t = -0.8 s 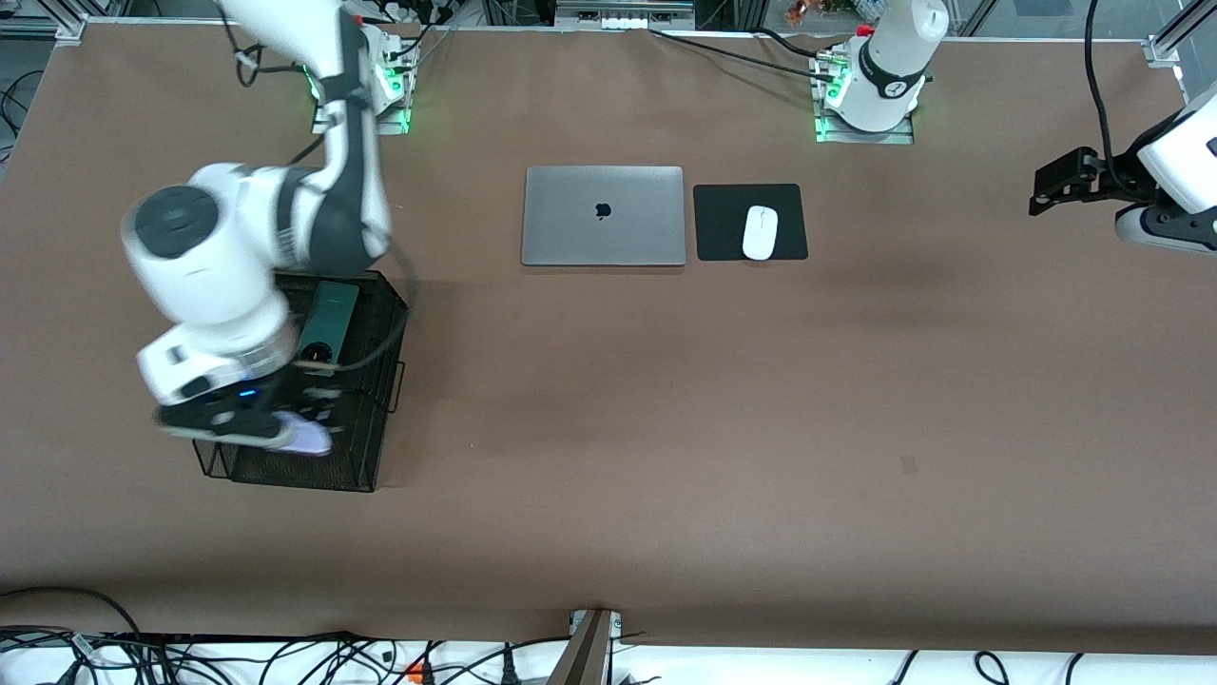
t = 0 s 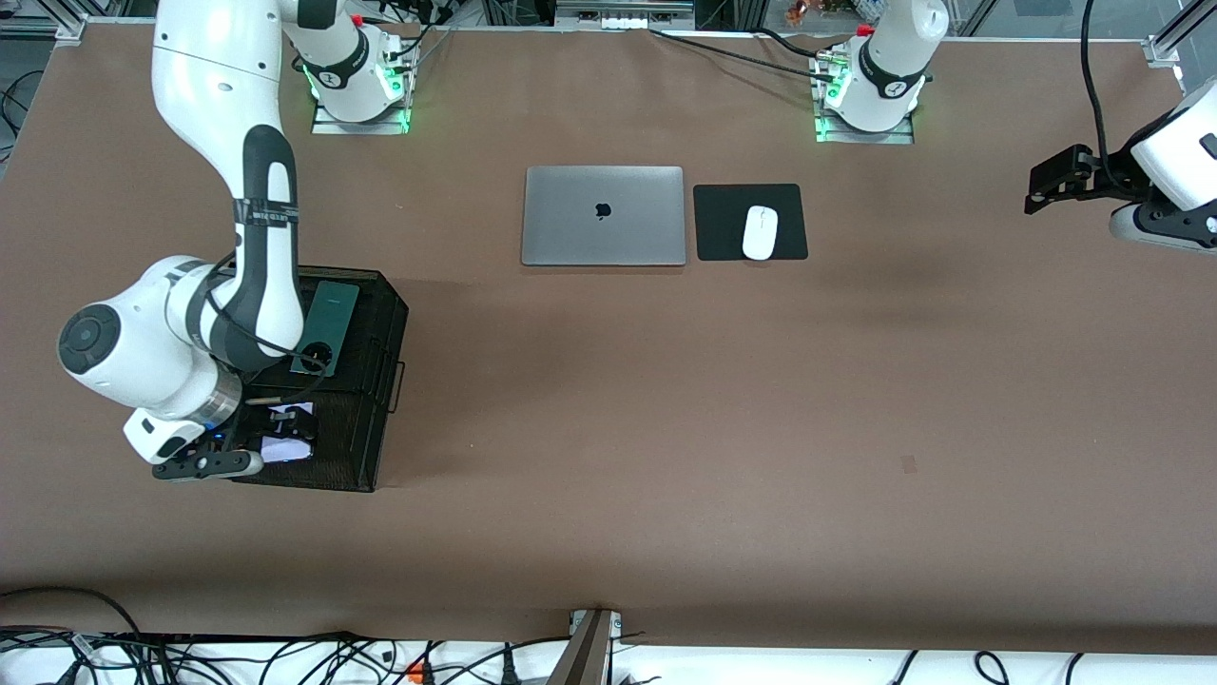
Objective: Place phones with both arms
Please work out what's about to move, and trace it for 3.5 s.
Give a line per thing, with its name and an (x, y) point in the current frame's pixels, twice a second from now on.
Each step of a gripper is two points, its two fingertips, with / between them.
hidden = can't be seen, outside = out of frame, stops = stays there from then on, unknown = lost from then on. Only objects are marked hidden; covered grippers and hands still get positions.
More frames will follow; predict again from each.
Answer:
robot's right gripper: (266, 444)/(312, 440) (267, 449)/(313, 448) (262, 451)/(315, 451) (209, 416)/(264, 418) (147, 319)/(200, 327) (119, 291)/(178, 299) (112, 284)/(186, 294) (108, 292)/(182, 302)

